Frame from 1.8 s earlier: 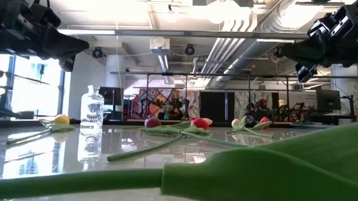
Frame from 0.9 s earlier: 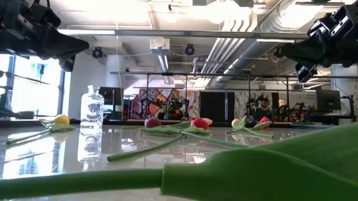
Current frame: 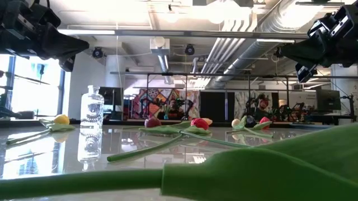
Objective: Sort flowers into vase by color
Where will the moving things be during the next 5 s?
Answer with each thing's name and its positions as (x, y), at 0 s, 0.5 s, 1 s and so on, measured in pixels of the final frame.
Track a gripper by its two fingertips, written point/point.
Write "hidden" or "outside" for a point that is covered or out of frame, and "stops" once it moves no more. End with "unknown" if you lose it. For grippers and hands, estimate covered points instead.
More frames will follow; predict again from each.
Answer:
robot's left gripper: (89, 46)/(89, 46) (89, 30)/(89, 30) (93, 35)/(93, 35) (96, 31)/(96, 31) (104, 55)/(104, 54) (103, 60)/(104, 60) (103, 59)/(104, 58) (102, 65)/(104, 65) (102, 62)/(104, 61) (110, 57)/(111, 55) (111, 59)/(112, 57)
robot's right gripper: (280, 53)/(280, 53) (278, 54)/(278, 54) (274, 52)/(274, 52) (272, 61)/(272, 61) (269, 83)/(269, 84) (266, 90)/(271, 98) (269, 108)/(276, 117) (258, 94)/(265, 102) (248, 96)/(254, 104) (243, 96)/(251, 103) (255, 115)/(267, 118)

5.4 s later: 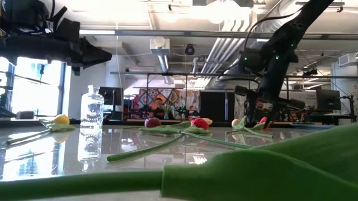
peach tulip: (180, 125) (180, 125) (180, 125) (180, 125) (180, 125) (180, 125) (180, 125) (180, 125) (180, 125) (181, 125) (185, 106)
peach tulip: (245, 127) (245, 127) (245, 127) (245, 127) (239, 128) (235, 128) stops
robot's left gripper: (112, 58)/(113, 56) (112, 59)/(112, 58) (111, 65)/(112, 63) (110, 74)/(110, 73) (117, 78)/(118, 76) (138, 84)/(140, 82) (160, 99)/(164, 98) (173, 112)/(177, 111) (172, 125)/(174, 125) (169, 126)/(170, 126) (173, 119)/(173, 119)
robot's right gripper: (251, 126)/(263, 129) (251, 133)/(262, 136) (252, 131)/(263, 134) (250, 131)/(261, 134) (238, 128)/(249, 132) (261, 125)/(273, 127) (272, 122)/(282, 123) (272, 121)/(280, 122) (274, 121)/(282, 121) (274, 120)/(282, 120) (277, 116)/(284, 114)

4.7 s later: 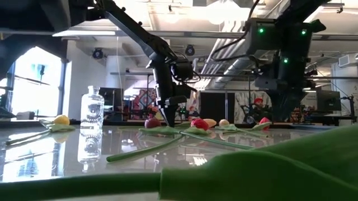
peach tulip: (182, 125) (187, 93) (182, 54) (164, 22) (131, 9) (110, 10) (107, 12) (105, 19) (101, 23) (100, 27) (104, 40)
robot's left gripper: (170, 126)/(170, 126) (177, 102)/(177, 102) (175, 56)/(175, 56) (164, 22)/(164, 22) outside outside (112, 8)/(112, 8) (111, 17)/(111, 17) (102, 27)/(102, 27) (104, 34)/(104, 34) (105, 48)/(105, 48)
robot's right gripper: (277, 120)/(284, 118) (282, 109)/(290, 106) (280, 88)/(288, 88) (276, 75)/(285, 77) (254, 35)/(256, 44) (253, 26)/(254, 37) (249, 23)/(252, 33) (253, 27)/(257, 38) stops

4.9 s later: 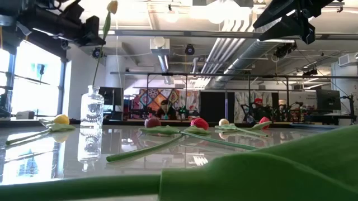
peach tulip: (105, 37) (101, 54) (98, 67) stops
peach tulip: (235, 128) (235, 128) (235, 128) (235, 128) (235, 128) (236, 128) (236, 128) (239, 126) (225, 112) (189, 79) (164, 50)
red tulip: (175, 138) (175, 138) (175, 138) (175, 138) (175, 138) (175, 138) (175, 138) (175, 138) (175, 138) (168, 138) (154, 137)
purple tulip: (178, 132) (178, 132) (178, 132) (178, 132) (178, 132) (178, 132) (178, 132) (178, 132) (178, 132) (177, 133) (167, 136)
robot's left gripper: (105, 45)/(105, 45) (101, 66)/(102, 66) (95, 78)/(101, 76) (89, 73)/(96, 72) (83, 57)/(91, 55) (83, 54)/(90, 51) (83, 54)/(90, 51) (87, 53)/(92, 49) (85, 56)/(90, 52) (89, 48)/(91, 41) (103, 41)/(103, 33)
robot's right gripper: (255, 27)/(259, 38) (257, 26)/(262, 39) (252, 42)/(259, 50) (245, 65)/(255, 72) (236, 98)/(246, 102) (223, 117)/(233, 118) (225, 128)/(233, 128) (226, 128)/(227, 128) (212, 106)/(212, 106) (174, 57)/(174, 57) (160, 21)/(160, 21)

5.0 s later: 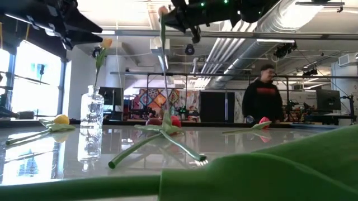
peach tulip: (164, 50) (156, 36) (150, 28) (147, 24) (148, 23) (145, 25) (134, 29) (115, 26) (106, 32) (104, 43) (102, 58)
robot's left gripper: (103, 41)/(103, 33) (112, 39)/(111, 31) (128, 31)/(127, 22) (149, 22)/(146, 12) (154, 12)/(151, 5) (155, 14)/(155, 14) (138, 20)/(138, 20) (114, 33)/(114, 33) (107, 35)/(107, 35) (104, 41)/(104, 41) (104, 54)/(107, 53)
robot's right gripper: (160, 21)/(160, 21) (156, 5)/(156, 5) outside outside outside outside (200, 30)/(206, 37) (228, 57)/(235, 59) (240, 63)/(248, 63) (240, 63)/(248, 63) (240, 68)/(247, 67)

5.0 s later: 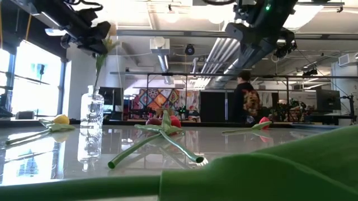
peach tulip: (102, 58) (105, 68) stops
green tulip stem with leaves: (239, 176) (239, 176) (239, 176) (239, 176) (239, 176) (239, 176) (239, 176) (239, 176) (239, 175) (239, 173) (258, 166)
robot's left gripper: (104, 54)/(107, 53) (95, 53)/(100, 51) (98, 62)/(100, 59) (108, 61)/(104, 55) (111, 44)/(107, 39) (112, 45)/(109, 40) (110, 43)/(106, 38) (112, 50)/(109, 45) (115, 57)/(113, 52) (115, 60)/(114, 55) (112, 58)/(110, 51)
robot's right gripper: (240, 68)/(247, 67) (237, 82)/(245, 80) (228, 80)/(237, 80) (221, 84)/(227, 88) (177, 28)/(181, 45) outside outside/(340, 26) outside outside outside outside

